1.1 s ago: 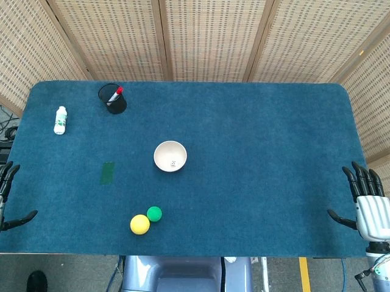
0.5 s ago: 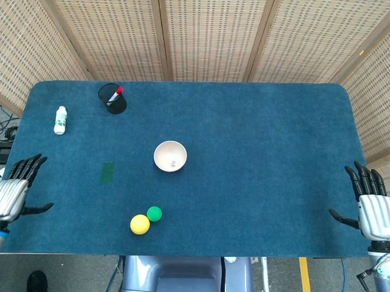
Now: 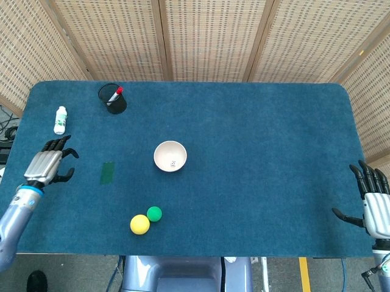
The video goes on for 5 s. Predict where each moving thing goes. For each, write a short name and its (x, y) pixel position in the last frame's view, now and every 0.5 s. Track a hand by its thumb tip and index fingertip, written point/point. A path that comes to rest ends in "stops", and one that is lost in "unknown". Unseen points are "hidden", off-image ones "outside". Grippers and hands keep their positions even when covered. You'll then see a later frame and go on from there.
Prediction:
left robot hand: (73, 169)/(78, 157) (94, 164)/(98, 155) (103, 166)/(107, 157) (107, 167)/(110, 159) (108, 170)/(112, 162) (110, 173)/(113, 165) (110, 173)/(114, 163) (107, 165)/(109, 155) (108, 168)/(109, 159) (109, 170)/(109, 162) (108, 168)/(108, 163)

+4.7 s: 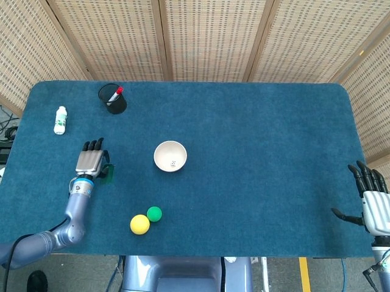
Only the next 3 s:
green tape strip: (107, 174) (107, 174) (107, 174) (107, 174) (108, 175) (102, 183) (83, 182)
left robot hand: (108, 169)/(108, 162) (108, 167)/(108, 163) (108, 166)/(108, 164) (108, 166)/(108, 164) (108, 169)/(108, 167) (101, 182)/(102, 181) (82, 180)/(83, 178)

